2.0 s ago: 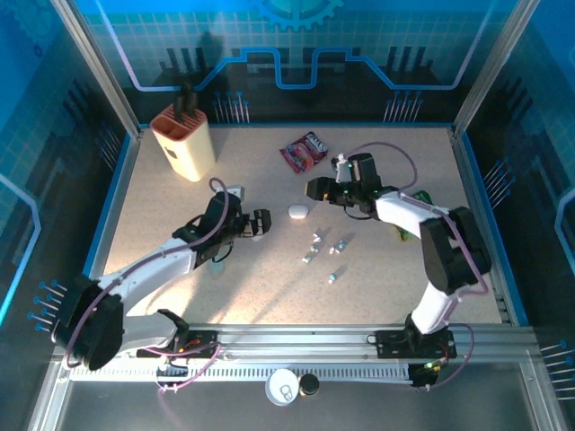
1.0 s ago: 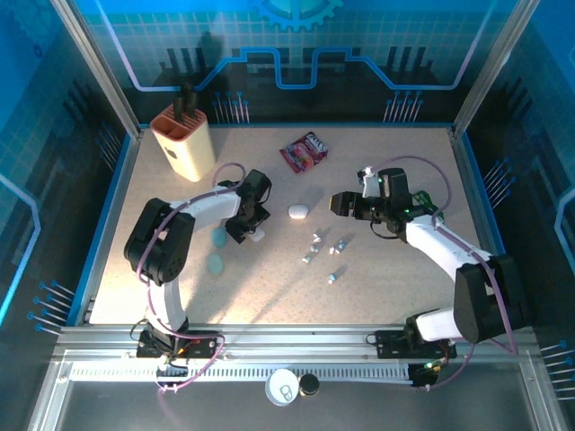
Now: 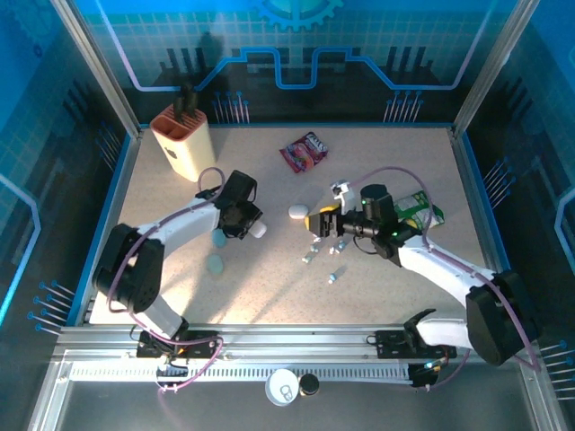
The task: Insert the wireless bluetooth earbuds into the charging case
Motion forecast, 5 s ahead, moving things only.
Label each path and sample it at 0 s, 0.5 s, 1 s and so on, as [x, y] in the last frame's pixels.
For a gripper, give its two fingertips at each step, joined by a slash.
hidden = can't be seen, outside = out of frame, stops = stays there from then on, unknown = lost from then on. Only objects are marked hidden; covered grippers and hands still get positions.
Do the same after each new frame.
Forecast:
white charging case: [256, 228] [259, 221] [261, 218] [273, 212] [294, 202] [301, 204] [300, 212] [298, 218] [297, 221] [295, 223] [295, 225]
robot's left gripper: [246, 229]/[256, 218] [252, 222]/[259, 209] [253, 221]/[259, 208] [247, 224]/[263, 197] [251, 193]/[276, 194] [280, 198]/[293, 223] [295, 209]/[296, 230] [298, 223]/[298, 232] [297, 225]/[298, 235] [297, 227]/[297, 233] [295, 233]/[296, 239]
robot's right gripper: [307, 218]/[321, 212] [268, 227]/[280, 221] [263, 222]/[268, 220] [270, 216]/[272, 215] [307, 204]/[310, 202] [312, 208]/[313, 204] [306, 219]/[307, 214] [302, 226]/[303, 221] [303, 228]/[303, 223] [303, 229]/[304, 218] [311, 204]/[320, 189]

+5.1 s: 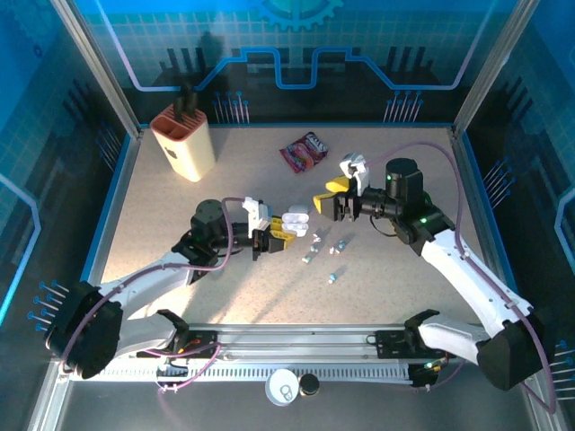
white earbud: [332, 250] [332, 250] [332, 250] [332, 250] [332, 251] [332, 253] [332, 255] [333, 256] [333, 258] [330, 245] [328, 232]
light blue earbud: [341, 246] [341, 246] [341, 247] [341, 248] [342, 250] [343, 251] [343, 251] [344, 253] stops
robot's right gripper: [316, 199]/[327, 187] [327, 214]/[342, 214] [321, 238]/[334, 239] [320, 242]/[333, 241] [327, 248]/[335, 247] [329, 249]/[334, 248] [328, 242]/[334, 241] [330, 251]/[336, 250] [331, 255]/[337, 253] [331, 254]/[335, 253] [331, 228]/[334, 227]

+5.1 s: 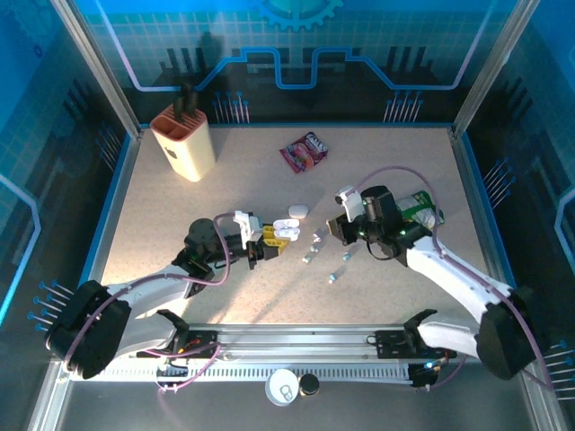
white earbud: [327, 230] [311, 229] [294, 229] [288, 229] stops
robot's right gripper: [331, 223]/[334, 221] [313, 222]/[315, 218] [292, 227]/[294, 223] [291, 230]/[293, 225] [292, 232]/[294, 225] [308, 222]/[317, 209] [318, 220]/[328, 219] [306, 231]/[316, 229] [300, 237]/[310, 234] [299, 250]/[308, 245] [308, 236]/[320, 233]

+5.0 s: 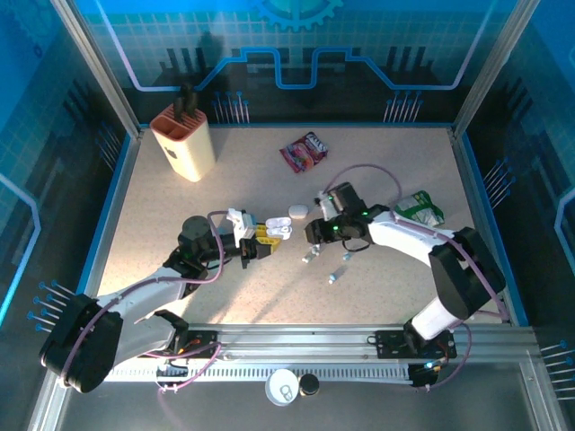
white earbud: [318, 245] [318, 248] [318, 248] [315, 244] [309, 232] [302, 221] [284, 224] [274, 229] [272, 231] [273, 234] [276, 237]
robot's right gripper: [309, 236]/[321, 233] [316, 243]/[324, 246] [315, 243]/[321, 245] [314, 243]/[317, 244] [313, 228]/[316, 227] [306, 219]/[310, 215] [284, 221]/[288, 217] [279, 224]/[282, 220] [276, 230]/[279, 225] [274, 232]/[284, 218] [299, 208]/[310, 201]

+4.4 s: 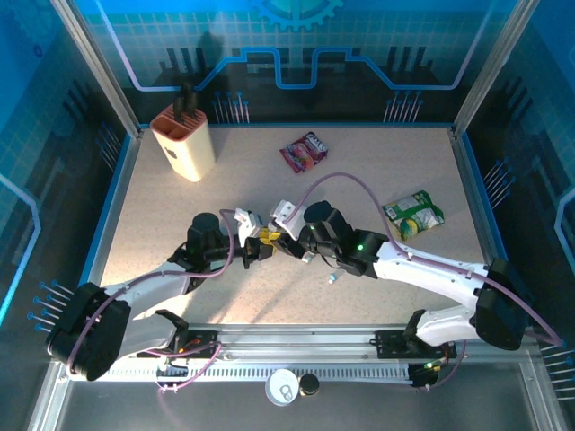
white charging case: [279, 233] [281, 235] [283, 238] [282, 239] [284, 237] [283, 236] [288, 231] [319, 220] [326, 230] stops
robot's left gripper: [279, 237]/[281, 242] [281, 240]/[282, 245] [282, 241]/[283, 247] [282, 241]/[283, 246] [283, 238]/[284, 244] [284, 239]/[284, 244] [278, 221]/[285, 248] [256, 211]/[276, 234] [242, 212]/[268, 228] [212, 226]/[243, 223] [201, 258]/[225, 249]
robot's right gripper: [273, 235]/[280, 223] [299, 207]/[313, 196] [295, 221]/[302, 218] [293, 227]/[298, 223] [297, 236]/[303, 222] [292, 239]/[294, 232] [295, 234]/[296, 230] [324, 220]/[327, 220] [328, 229]/[337, 232] [321, 216]/[337, 214] [316, 219]/[332, 217]

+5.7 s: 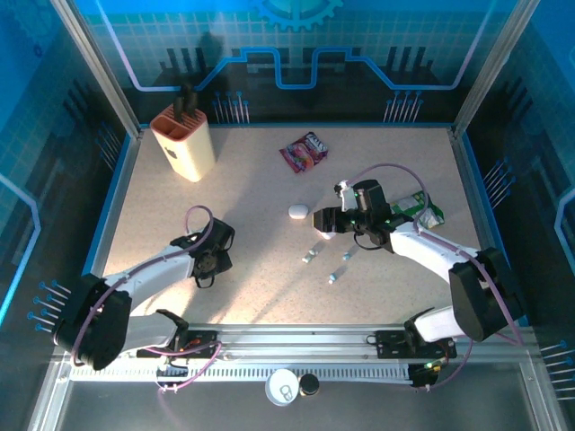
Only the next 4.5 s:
mint green charging case: hidden hidden [270, 239] hidden [271, 256] [273, 255] [277, 254] hidden hidden [285, 246]
robot's left gripper: [210, 268]/[222, 263] [241, 250]/[251, 248] [269, 244]/[277, 245] [262, 251]/[272, 250] [254, 259]/[279, 254] [269, 254]/[291, 245] [223, 237]/[243, 223] [218, 243]/[239, 229] [218, 243]/[239, 229] [221, 240]/[244, 228]
robot's right gripper: [315, 218]/[330, 217] [316, 217]/[331, 214] [314, 221]/[328, 220] [311, 225]/[324, 226] [310, 226]/[323, 227] [312, 226]/[325, 226] [289, 240]/[306, 234] [267, 258]/[285, 251] [272, 260]/[285, 254] [283, 256]/[291, 249]

